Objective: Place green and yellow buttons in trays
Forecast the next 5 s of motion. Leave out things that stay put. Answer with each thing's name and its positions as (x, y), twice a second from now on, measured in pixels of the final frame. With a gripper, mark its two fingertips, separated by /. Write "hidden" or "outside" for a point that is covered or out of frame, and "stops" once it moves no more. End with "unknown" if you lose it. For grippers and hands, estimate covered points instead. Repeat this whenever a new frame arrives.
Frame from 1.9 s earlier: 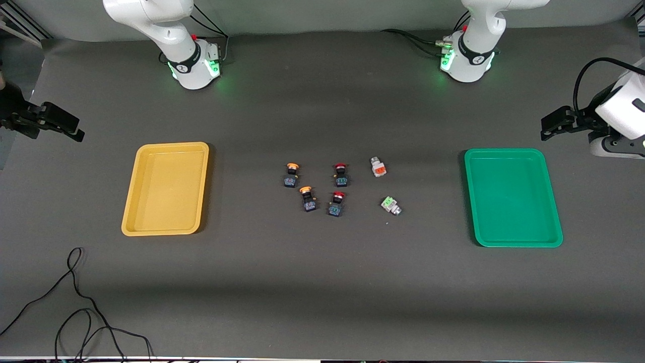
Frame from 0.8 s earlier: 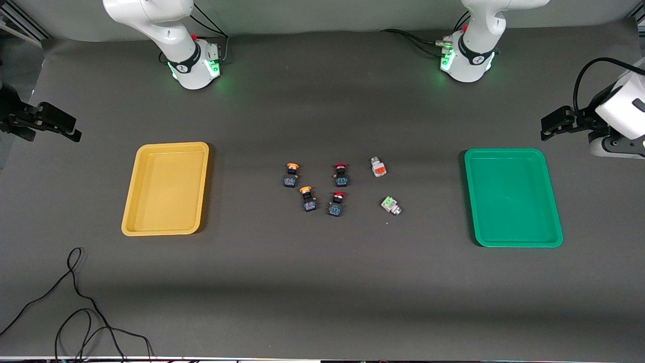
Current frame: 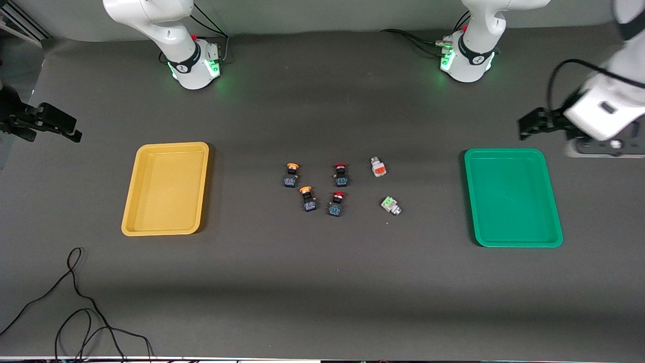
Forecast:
white button with orange block: (378, 167) (378, 167) (378, 167) (378, 167) hidden hidden hidden hidden hidden (492, 165) (495, 186)
yellow-capped black button: (290, 175) (290, 175) (290, 175) (290, 175) (290, 175) (290, 175) (290, 175) (290, 175) (290, 175) (288, 175) (276, 177)
robot's left gripper: (521, 137)/(564, 137) (440, 135)/(478, 133) (375, 126)/(409, 122) (373, 149)/(402, 144) (369, 173)/(394, 169) (368, 175)/(392, 169) (371, 175)/(386, 170) (377, 175)/(388, 172) (398, 172)/(410, 168) (477, 176)/(491, 174) (512, 196)/(525, 195)
robot's right gripper: (37, 138)/(79, 139) (52, 143)/(92, 143) (97, 166)/(132, 165) (143, 179)/(176, 179) (199, 173)/(230, 177) (236, 170)/(264, 174) (254, 171)/(281, 173) (268, 171)/(294, 174) (273, 171)/(297, 175) (275, 173)/(294, 175) (276, 177)/(287, 178)

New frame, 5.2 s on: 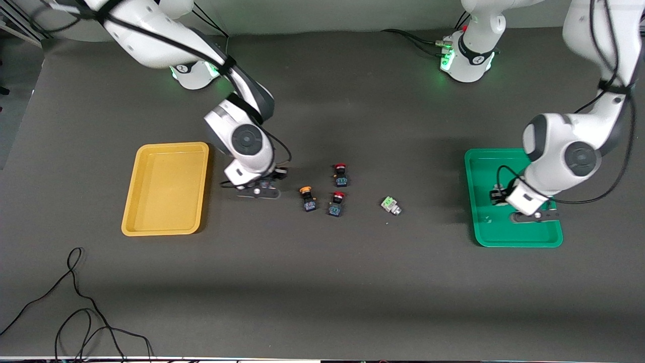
white button with green block: (391, 206) (391, 206) (391, 206) (391, 206) (391, 206) (391, 206) hidden hidden (389, 211) (418, 201) (471, 188)
yellow-capped black button: (270, 177) (221, 177) (181, 179) (177, 187) (181, 190) (181, 190) hidden hidden (181, 190) stops
robot's left gripper: (495, 202)/(507, 201) (485, 207)/(502, 206) (504, 206)/(535, 204) (511, 205)/(546, 203) (441, 206)/(471, 196) (390, 205)/(413, 186) (379, 211)/(398, 192) (379, 214)/(397, 197) (386, 212)/(394, 204) (402, 209)/(413, 202) (472, 189)/(485, 186)
robot's right gripper: (262, 178)/(273, 179) (205, 174)/(217, 173) (173, 182)/(185, 181) (173, 189)/(184, 188) (175, 189)/(188, 189) (157, 183)/(184, 182) (192, 178)/(221, 180) (238, 186)/(266, 189) (270, 194)/(297, 193) (291, 196)/(317, 195) (298, 202)/(314, 201)

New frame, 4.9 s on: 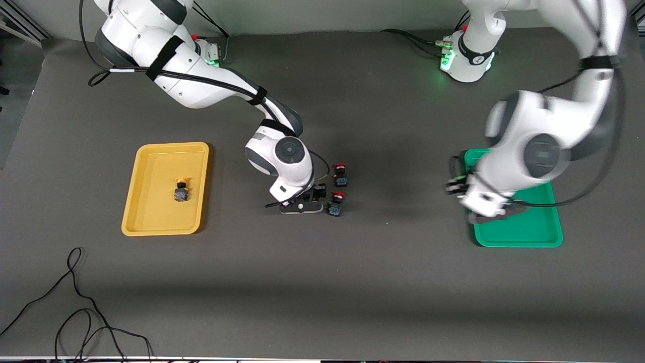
white button with green block: (456, 188) (543, 189) (531, 197) (525, 198) stops
yellow-capped black button: hidden hidden (239, 189) (145, 177) (128, 189) (151, 198) (156, 199) stops
robot's left gripper: (456, 190)/(469, 186) (540, 190)/(554, 189) (522, 198)/(535, 198) (516, 200)/(534, 200) (539, 195)/(570, 194) (573, 167)/(611, 166) (558, 149)/(600, 150) (533, 145)/(575, 147) (534, 140)/(576, 141) stops
robot's right gripper: (296, 201)/(316, 200) (293, 207)/(305, 207) (232, 190)/(247, 191) (131, 175)/(147, 174) (124, 193)/(138, 191) (150, 202)/(162, 201) (151, 202)/(162, 201) (154, 196)/(166, 197) (128, 195)/(155, 195) (72, 179)/(108, 178) (13, 148)/(55, 149)

